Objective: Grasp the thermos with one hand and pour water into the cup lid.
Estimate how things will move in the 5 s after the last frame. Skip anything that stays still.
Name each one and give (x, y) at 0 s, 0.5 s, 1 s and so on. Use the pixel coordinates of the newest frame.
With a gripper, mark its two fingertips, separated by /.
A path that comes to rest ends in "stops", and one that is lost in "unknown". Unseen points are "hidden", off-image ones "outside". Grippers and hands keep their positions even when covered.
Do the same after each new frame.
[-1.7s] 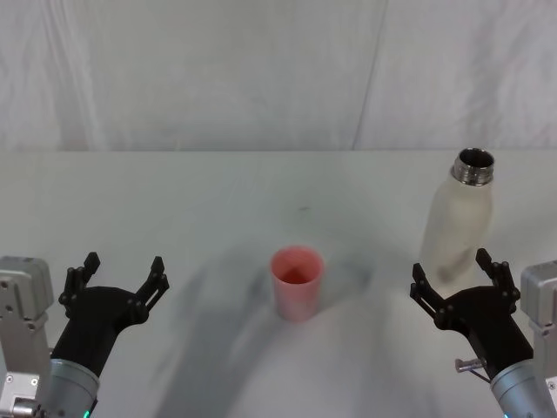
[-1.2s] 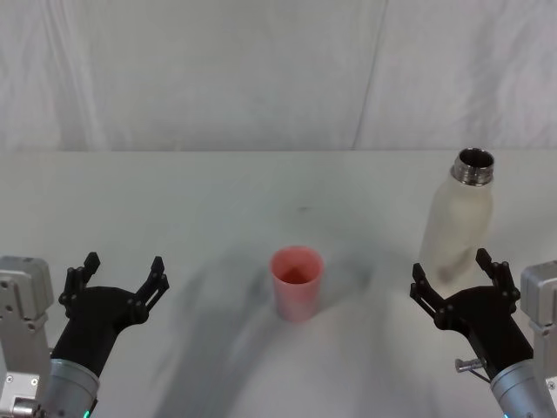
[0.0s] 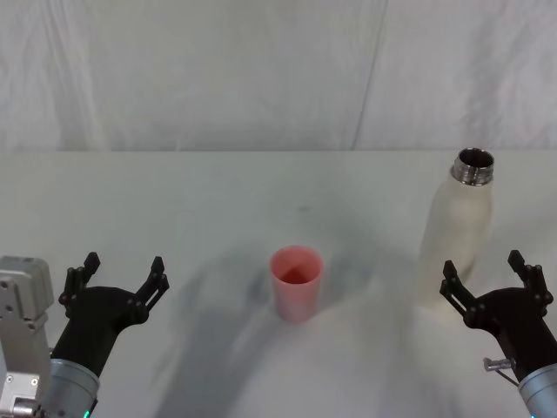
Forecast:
white thermos bottle: (454, 231) (454, 231) (454, 231) (453, 230) (452, 228) (451, 227) (453, 227) (458, 215) (440, 215) (416, 218) (391, 222)
robot's right gripper: (449, 263)/(510, 255) (441, 258)/(499, 252) (430, 252)/(488, 246) (425, 244)/(482, 238) (420, 234)/(475, 228) (418, 231)/(473, 226) (420, 231)/(472, 225) (429, 224)/(484, 208) (409, 213)/(459, 181) (385, 216)/(427, 176) (369, 239)/(400, 194)

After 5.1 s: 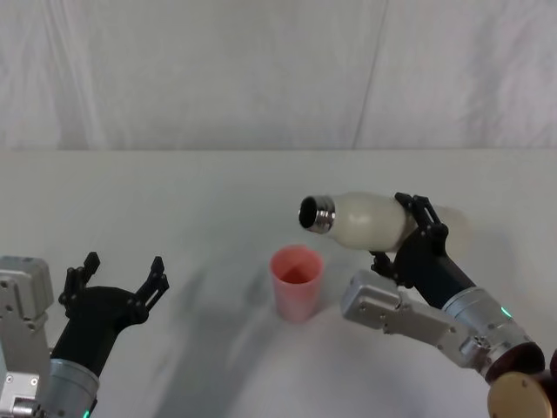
white thermos bottle: (386, 223) (390, 229) (393, 234) (398, 229) (399, 227) (400, 225) (401, 224) (402, 222) (402, 219) (405, 210) (408, 202)
robot's right gripper: (369, 243)/(398, 198) (373, 253)/(394, 208) (379, 253)/(396, 209) (383, 247)/(399, 203) (386, 244)/(400, 201) (387, 243)/(400, 200) (388, 242)/(401, 199) (389, 241)/(402, 197) (386, 237)/(406, 193) (378, 227)/(401, 182) (379, 224)/(406, 179)

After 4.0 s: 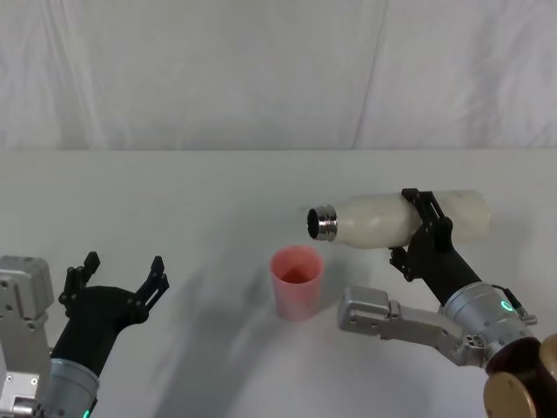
white thermos bottle: (402, 219) (405, 210) (408, 202) (411, 194) (437, 195) (462, 195) (476, 208) (478, 215) stops
robot's right gripper: (386, 237)/(406, 193) (378, 227)/(401, 182) (379, 224)/(406, 179) (392, 213)/(429, 170) (410, 202)/(462, 169) (429, 204)/(485, 187) (446, 210)/(499, 207) (448, 217)/(499, 215) stops

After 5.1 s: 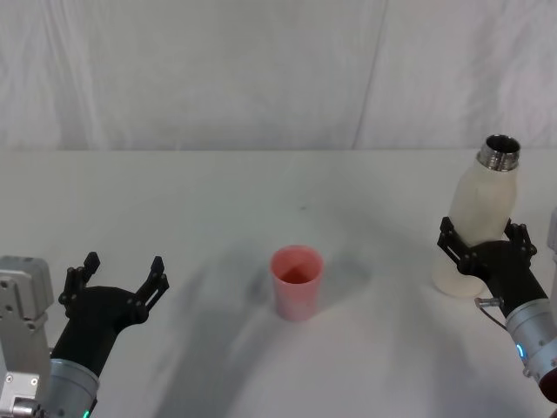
robot's right gripper: (446, 219)/(498, 216) (446, 220)/(497, 217) (444, 220)/(498, 217) (448, 220)/(502, 217) (449, 226)/(504, 223) (450, 232)/(506, 228) (455, 238)/(511, 234) (460, 251)/(519, 245) (440, 274)/(501, 264) (410, 289)/(469, 276) (406, 284)/(463, 271)

